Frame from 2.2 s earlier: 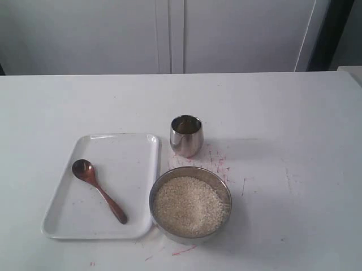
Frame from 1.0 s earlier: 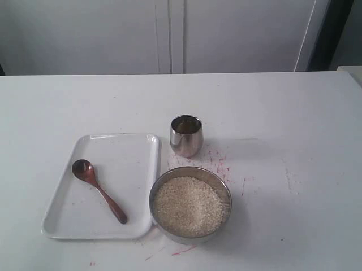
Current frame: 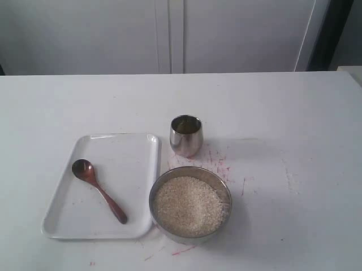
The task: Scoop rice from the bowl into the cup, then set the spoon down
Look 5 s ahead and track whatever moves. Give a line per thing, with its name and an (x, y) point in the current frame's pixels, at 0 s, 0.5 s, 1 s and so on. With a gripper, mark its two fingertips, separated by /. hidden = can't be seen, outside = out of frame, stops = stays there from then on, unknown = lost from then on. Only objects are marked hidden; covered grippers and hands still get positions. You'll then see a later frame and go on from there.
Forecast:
robot's right gripper: outside outside (315, 244)/(315, 243) (306, 258)/(306, 258) (303, 264)/(304, 264) (303, 264)/(304, 264) (329, 221)/(329, 221) outside outside outside outside

